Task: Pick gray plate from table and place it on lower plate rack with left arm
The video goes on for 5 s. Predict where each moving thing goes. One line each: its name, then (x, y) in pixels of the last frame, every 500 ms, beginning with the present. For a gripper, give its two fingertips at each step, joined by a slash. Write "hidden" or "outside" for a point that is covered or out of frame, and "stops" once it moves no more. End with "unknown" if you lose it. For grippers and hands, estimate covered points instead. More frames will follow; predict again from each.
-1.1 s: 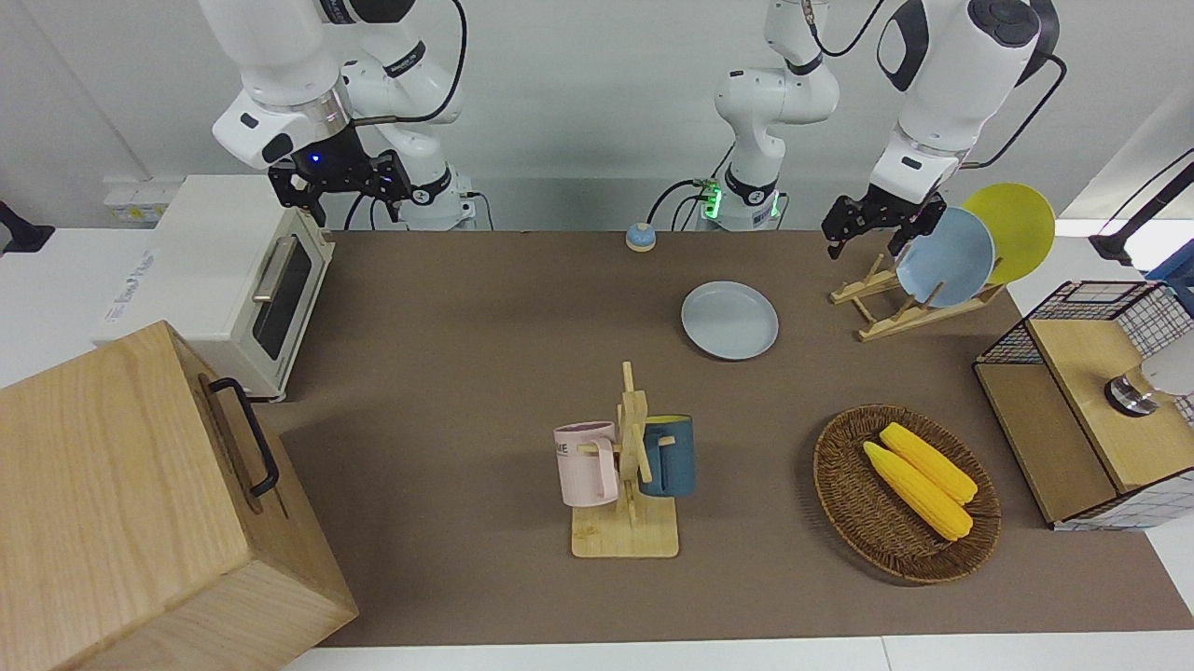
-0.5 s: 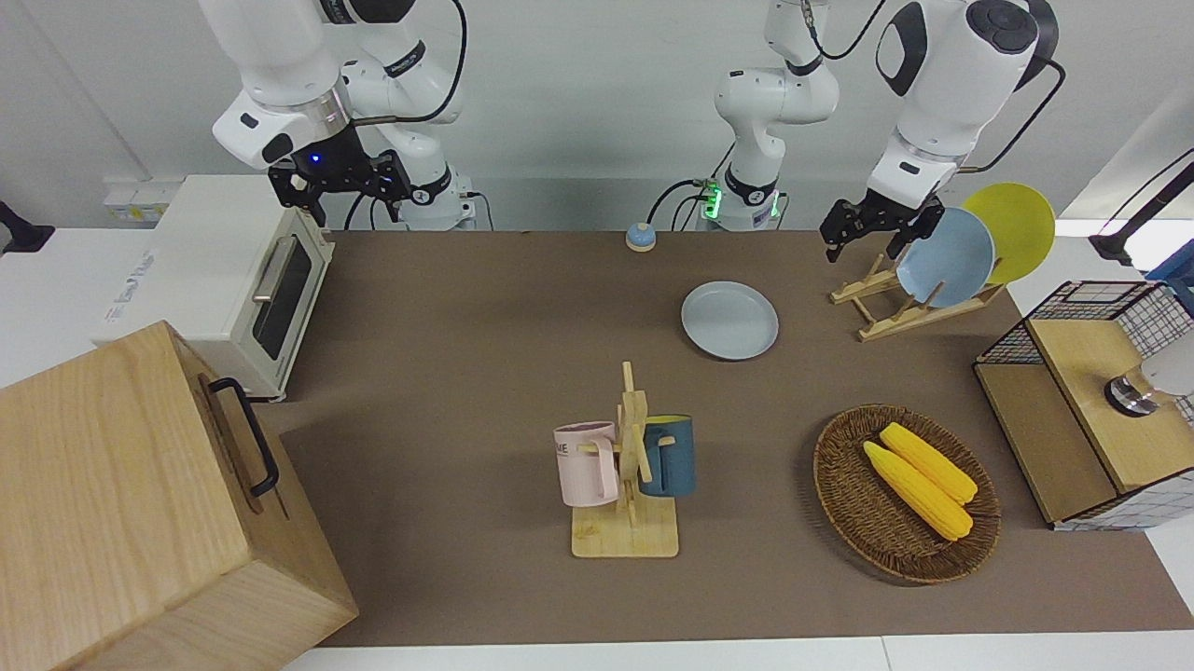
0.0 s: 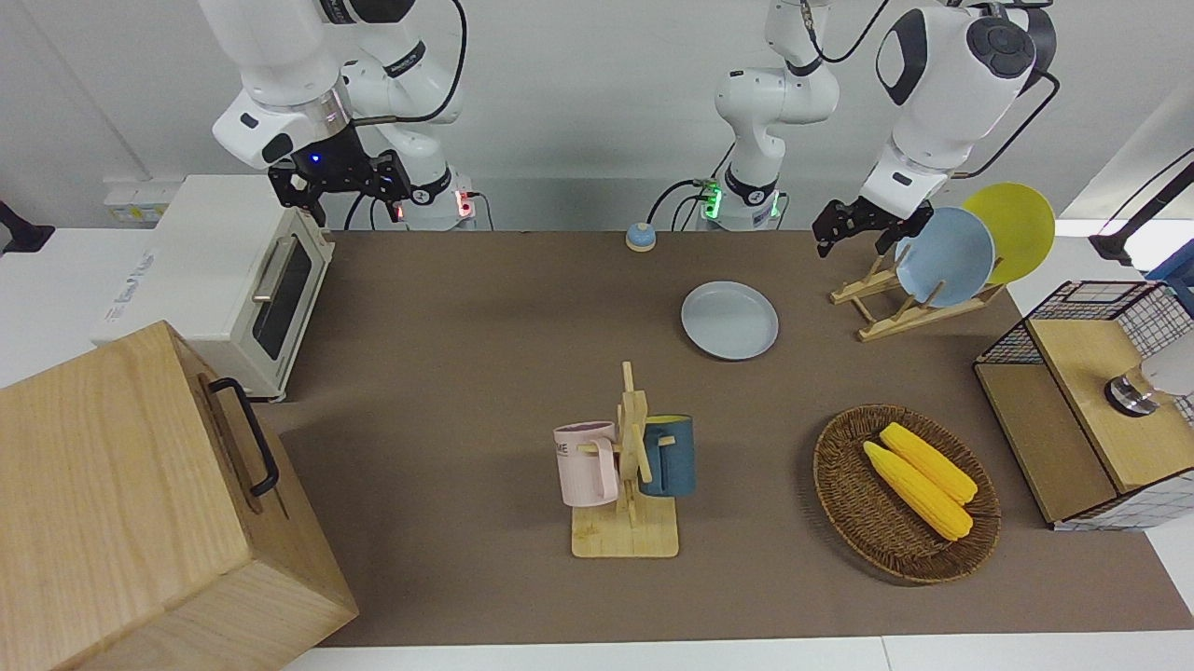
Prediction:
gray plate: (729, 319) (729, 319) (729, 319) (729, 319) (729, 319) (729, 319) (729, 319) (729, 319) (729, 319) (740, 306) (754, 278)
robot's left gripper: (823, 253)/(877, 249) (806, 259)/(855, 256) (790, 291)/(835, 288) (772, 303)/(816, 300) (758, 305)/(800, 303) (754, 310)/(795, 307) (759, 314)/(782, 313) (768, 314)/(772, 314) (772, 314)/(774, 313) (787, 297)/(789, 297) (805, 267)/(807, 267)

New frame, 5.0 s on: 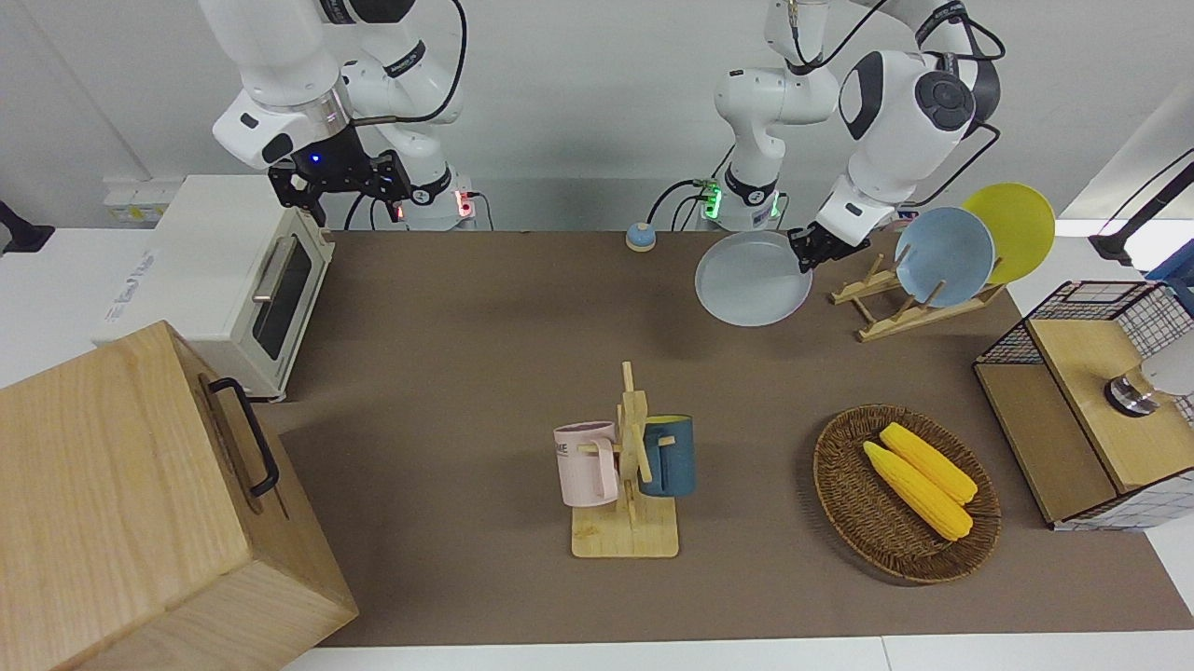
gray plate: (754, 278) (788, 272) (822, 267) (861, 262) (901, 258) (902, 266) (893, 278) stops
robot's left gripper: (805, 267)/(807, 267) (820, 258)/(822, 258) (869, 247)/(871, 246) (923, 234)/(926, 233) (949, 220)/(951, 219) (945, 226)/(947, 225) (930, 251)/(933, 250) (924, 255)/(937, 250) (909, 260)/(949, 244) (893, 262)/(936, 249) (857, 263)/(912, 251)

